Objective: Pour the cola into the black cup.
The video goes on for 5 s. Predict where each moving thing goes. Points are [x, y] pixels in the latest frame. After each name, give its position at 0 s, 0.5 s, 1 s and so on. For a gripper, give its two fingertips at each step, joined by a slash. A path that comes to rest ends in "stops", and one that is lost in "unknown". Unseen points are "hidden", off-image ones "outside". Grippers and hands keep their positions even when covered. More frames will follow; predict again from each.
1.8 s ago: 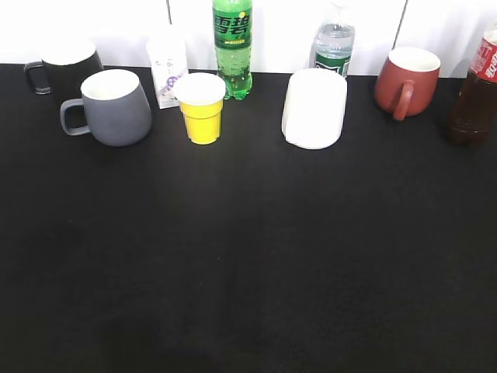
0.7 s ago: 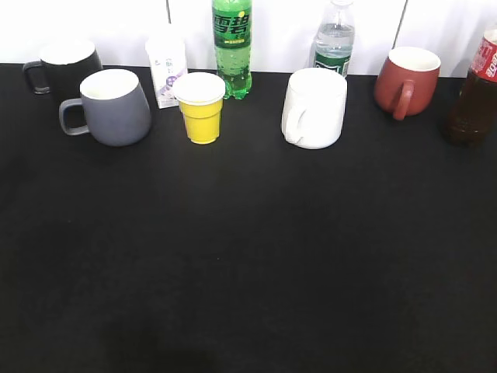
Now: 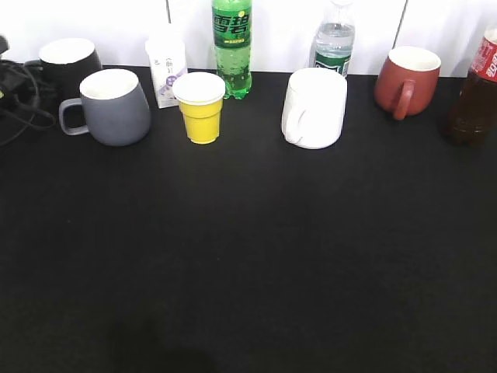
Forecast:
black mug: [69, 72] [61, 64] [63, 61] [101, 76] [136, 90] [152, 98] [164, 111] [201, 161] [210, 182] [212, 178] [212, 173]
cola bottle with red label: [481, 85] [481, 85] [481, 85] [481, 85] [481, 85] [481, 85] [467, 88] [364, 99] [330, 106] [321, 94] [319, 90]
robot's left gripper: [28, 76]/[49, 76] [44, 68]/[48, 69] [3, 18]/[7, 18] [24, 30]/[28, 31] [107, 69]/[111, 69] [118, 73]/[122, 73] [132, 80]/[136, 81] [185, 118]/[189, 121] [194, 134]/[197, 137] [195, 131]/[198, 134] [195, 125]/[198, 128]
robot's right gripper: outside outside outside outside outside [464, 106]/outside [472, 101]/outside [329, 118]/[353, 93] [341, 111]/[350, 78] [344, 81]/[348, 47] [343, 76]/[346, 43]

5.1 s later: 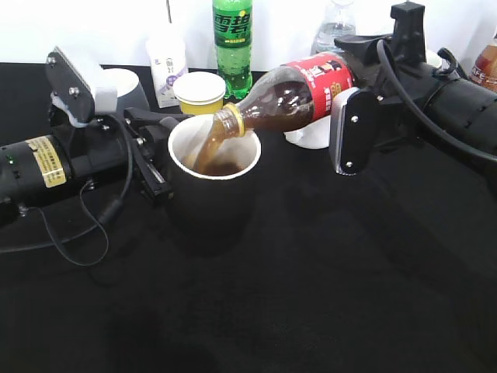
black mug: [212, 173] [211, 169] [199, 159] [150, 124] [101, 90] [74, 71] stops
cola bottle with red label: [318, 89] [335, 74] [354, 60] [385, 51] [416, 42] [433, 37] hidden [481, 81] [480, 80] stops
robot's left gripper: [195, 125]/[198, 128] [195, 126]/[198, 129] [186, 111]/[189, 114] outside [20, 39]/[23, 39] [44, 69]/[58, 69] [6, 81]/[25, 82] outside outside outside/[26, 133] outside
robot's right gripper: [343, 76]/[346, 43] [343, 76]/[346, 42] [328, 75]/[356, 59] [364, 49]/[394, 45] [398, 43]/[428, 42] [398, 43]/[428, 42] [436, 37]/[467, 39] [471, 82]/[495, 84] [455, 102]/outside outside outside

